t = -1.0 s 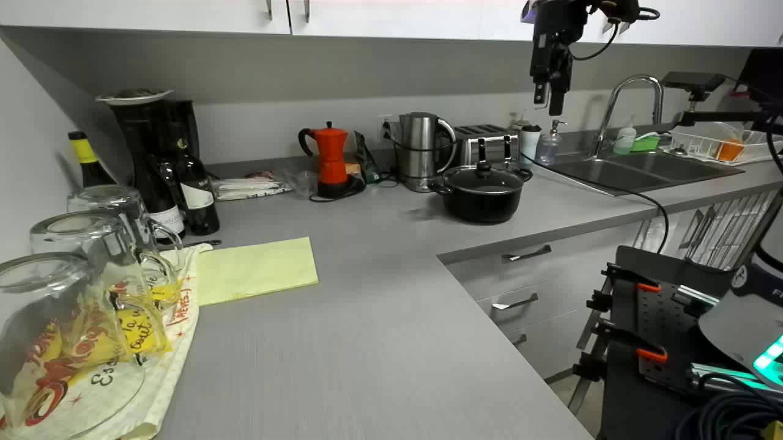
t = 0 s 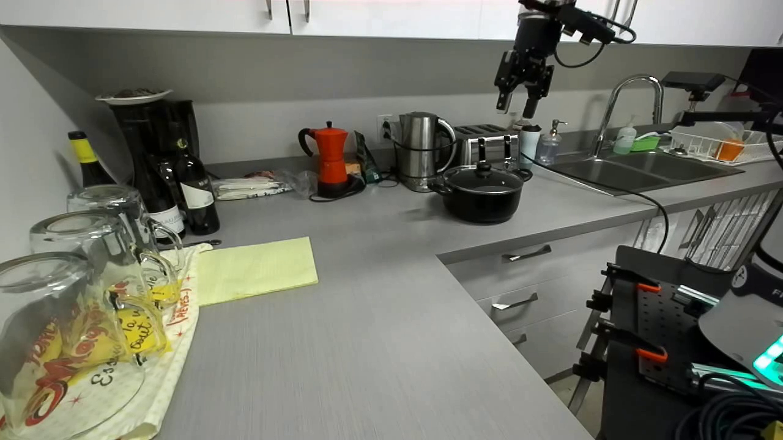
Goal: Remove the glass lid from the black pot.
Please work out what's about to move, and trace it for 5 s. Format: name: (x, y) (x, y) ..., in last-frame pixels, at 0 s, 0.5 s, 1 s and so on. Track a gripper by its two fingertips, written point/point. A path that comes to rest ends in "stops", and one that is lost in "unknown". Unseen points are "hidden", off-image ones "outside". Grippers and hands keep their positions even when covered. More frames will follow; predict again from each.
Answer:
glass pot lid: (483, 180) (483, 180) (483, 180) (483, 180) (483, 180) (483, 180) (481, 179) (479, 179) (478, 175) (478, 166) (470, 162)
black robot gripper: (500, 112)/(527, 119) (489, 129)/(523, 133) (486, 139)/(521, 141) (475, 158)/(511, 159) (466, 166)/(501, 167) (463, 168)/(495, 170) (467, 168)/(491, 170) (471, 168)/(487, 170) (474, 166)/(485, 167) (474, 158)/(485, 160) (466, 154)/(477, 157)

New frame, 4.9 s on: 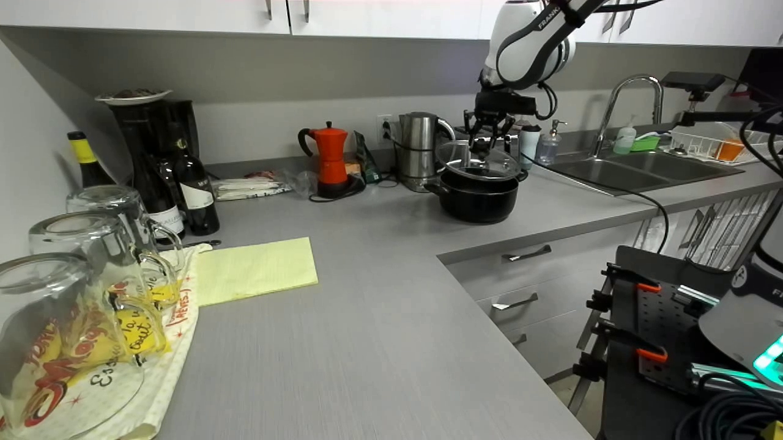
glass pot lid: (478, 160) (448, 169) (417, 177) (419, 197) (421, 216) (423, 235) (423, 237) stops
black robot gripper: (475, 153)/(486, 155) (443, 159)/(454, 162) (412, 165)/(422, 169) (413, 186)/(423, 189) (414, 207)/(425, 210) (415, 226)/(426, 229) (416, 229)/(428, 230) (417, 231)/(429, 232) (421, 233)/(432, 234) (418, 233)/(435, 230) (414, 230)/(439, 220)

